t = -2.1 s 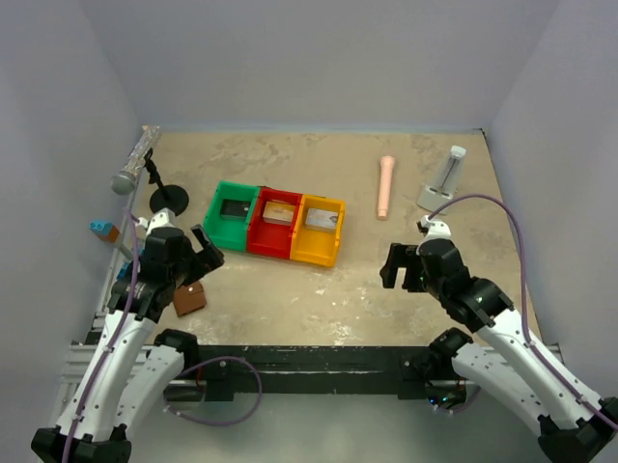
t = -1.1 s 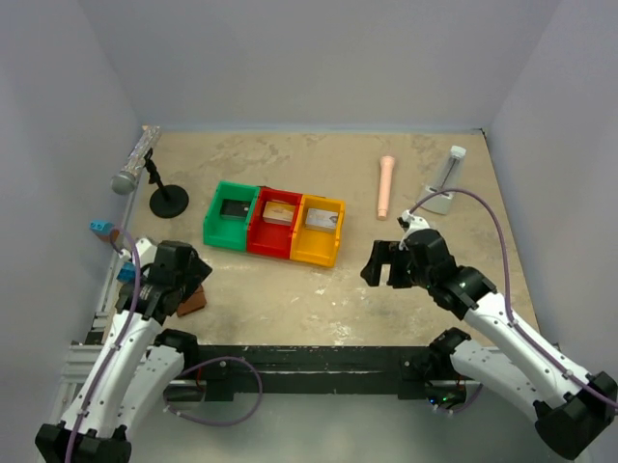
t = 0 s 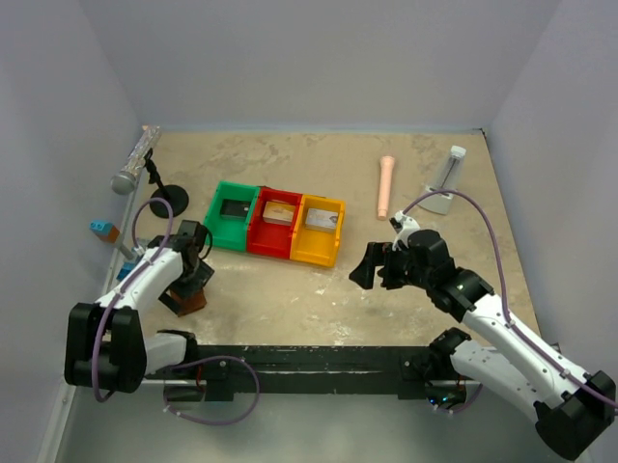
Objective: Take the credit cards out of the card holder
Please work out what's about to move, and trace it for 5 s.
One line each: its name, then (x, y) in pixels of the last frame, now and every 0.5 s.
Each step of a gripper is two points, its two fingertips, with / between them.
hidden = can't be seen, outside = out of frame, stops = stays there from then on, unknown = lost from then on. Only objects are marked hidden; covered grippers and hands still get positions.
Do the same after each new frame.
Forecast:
brown leather card holder: (188, 297) (188, 297) (188, 297) (188, 297) (188, 297) (190, 295) (190, 295) (193, 295) (208, 295) (234, 298) (251, 295)
robot's left gripper: (179, 311)/(201, 286) (194, 301)/(207, 288) (182, 290)/(197, 274) (175, 286)/(204, 267) (179, 294)/(206, 275) (192, 296)/(218, 281) (176, 297)/(201, 276) (194, 294)/(206, 286) (203, 295)/(215, 289) (236, 298)/(248, 294) (261, 288)/(284, 280)
robot's right gripper: (351, 275)/(377, 272) (351, 275)/(377, 273) (351, 276)/(377, 273) (355, 277)/(381, 274) (354, 278)/(379, 275) (354, 279)/(379, 275) (354, 279)/(380, 275) (357, 279)/(382, 275) (358, 283)/(383, 279) (359, 293)/(384, 290) (361, 294)/(386, 291)

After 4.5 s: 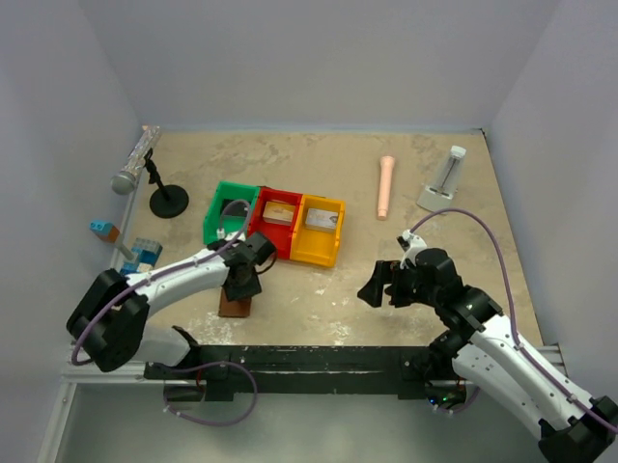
brown leather card holder: (236, 298) (252, 295) (269, 292) (271, 292) (282, 295) (296, 301) stops
robot's left gripper: (240, 298)/(252, 294) (260, 285)/(285, 277) (239, 292)/(259, 285) (244, 290)/(256, 285) (270, 290)/(280, 286) (272, 303)/(283, 297) (248, 299)/(270, 287) (262, 307)/(280, 301) (272, 305)/(286, 300) (282, 306)/(286, 304) (282, 306)/(285, 305)
robot's right gripper: (359, 293)/(384, 290) (361, 294)/(386, 292) (352, 303)/(376, 298) (341, 305)/(364, 297) (338, 304)/(361, 295) (340, 307)/(364, 300) (347, 294)/(378, 284) (318, 304)/(342, 293) (306, 315)/(326, 311) (298, 313)/(314, 312) (302, 313)/(311, 313)

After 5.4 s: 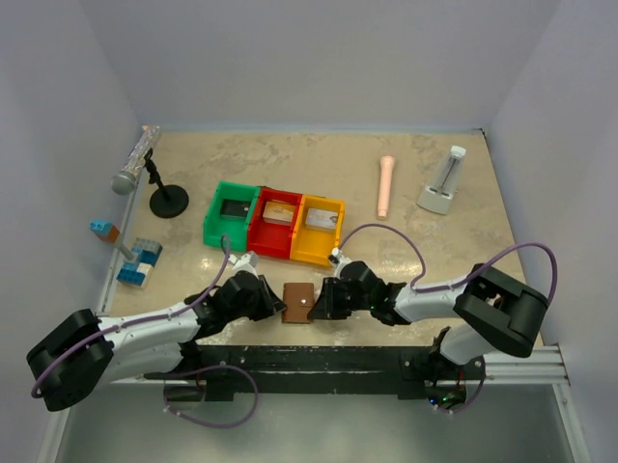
brown leather card holder: (298, 303) (302, 302) (321, 296) (315, 287) (308, 292) (305, 294) (304, 297) (303, 298) (297, 286) (296, 278) (301, 277)
robot's left gripper: (282, 306)/(286, 305) (283, 306)/(290, 303) (273, 288)/(288, 283) (270, 258)/(285, 268) (284, 265)/(294, 284) (298, 271)/(301, 290) (301, 276)/(302, 287) (302, 281)/(302, 284) (295, 270)/(297, 273) (289, 259)/(293, 259) (295, 263)/(299, 261)
robot's right gripper: (309, 316)/(311, 316) (313, 314)/(313, 314) (329, 310)/(329, 310) (332, 302)/(332, 302) (328, 309)/(328, 308) (326, 310)/(326, 310) (325, 311)/(325, 310) (324, 311)/(324, 311) (338, 304)/(347, 281) (327, 279)/(351, 262) (315, 272)/(339, 259)

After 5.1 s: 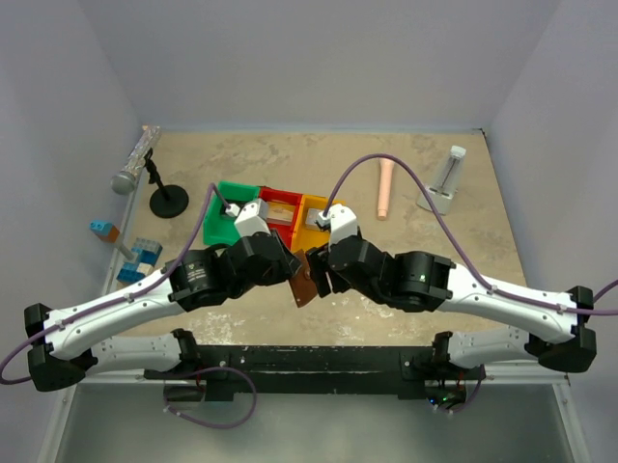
brown leather card holder: (302, 278) (303, 279) (301, 283) (300, 284) (300, 283) (300, 283) (300, 283) (298, 280) (294, 280) (294, 281) (300, 290)
robot's left gripper: (295, 263)/(300, 261) (298, 264)/(302, 262) (295, 269)/(299, 267) (293, 269)/(298, 267) (292, 267)/(296, 266) (292, 268)/(296, 266) (291, 269)/(295, 267) (288, 267)/(292, 265) (286, 266)/(290, 264) (279, 270)/(282, 271) (304, 280)/(306, 282)
robot's right gripper: (313, 273)/(336, 259) (305, 275)/(328, 262) (303, 277)/(319, 268) (304, 276)/(312, 271) (305, 274)/(308, 272) (307, 273)/(307, 273) (308, 273)/(308, 273) (322, 273)/(322, 273) (337, 275)/(339, 274) (334, 288)/(340, 281) (311, 310)/(315, 303)

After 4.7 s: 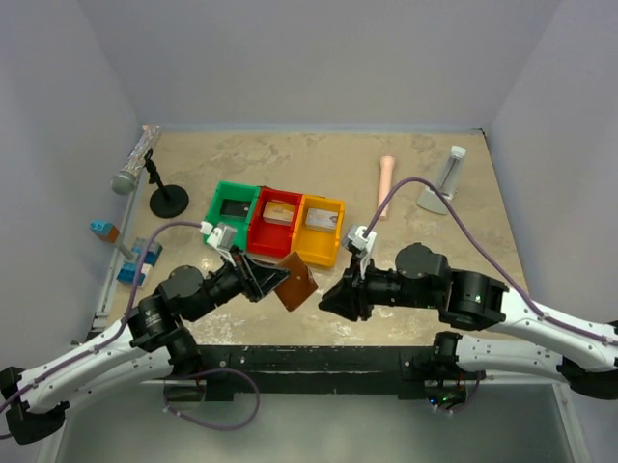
brown leather card holder: (295, 282) (306, 298) (309, 306) (310, 316) (309, 321) (308, 324) (305, 325) (303, 325) (302, 325) (313, 313) (331, 290)
robot's left gripper: (287, 268)/(290, 270) (304, 284)/(306, 287) (305, 295)/(305, 299) (307, 299)/(305, 304) (305, 306)/(302, 310) (305, 306)/(302, 311) (303, 309)/(299, 314) (302, 308)/(299, 312) (301, 308)/(298, 312) (292, 266)/(292, 283) (295, 267)/(305, 281)
robot's right gripper: (320, 304)/(322, 298) (322, 301)/(326, 295) (338, 302)/(347, 289) (338, 311)/(344, 291) (326, 311)/(331, 291) (320, 313)/(324, 292) (312, 320)/(314, 301) (311, 316)/(312, 306) (308, 315)/(308, 315) (320, 303)/(320, 303) (339, 282)/(339, 282)

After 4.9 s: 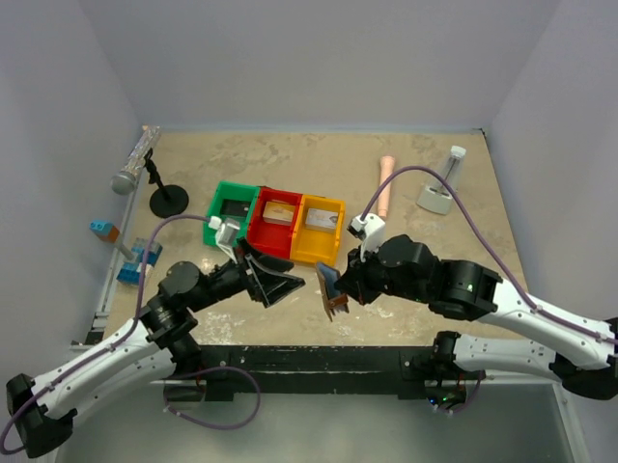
brown leather card holder: (331, 290) (332, 285) (330, 286) (329, 288) (319, 290) (310, 289) (307, 288) (311, 290) (318, 292) (320, 301) (315, 307)
robot's left gripper: (293, 265)/(303, 279) (309, 283)/(323, 294) (312, 280)/(321, 286) (317, 282)/(321, 284) (310, 283)/(310, 283) (301, 282)/(301, 282) (299, 282)/(299, 282) (298, 282)/(298, 282) (292, 282)/(297, 286) (268, 277)/(282, 282) (296, 295)/(303, 298)
robot's right gripper: (338, 283)/(338, 283) (344, 276)/(344, 276) (343, 278)/(343, 278) (341, 281)/(341, 281) (338, 289)/(346, 283) (330, 294)/(346, 280) (316, 294)/(335, 279) (308, 288)/(330, 276) (323, 286)/(323, 285) (330, 298)/(331, 298) (321, 307)/(322, 307)

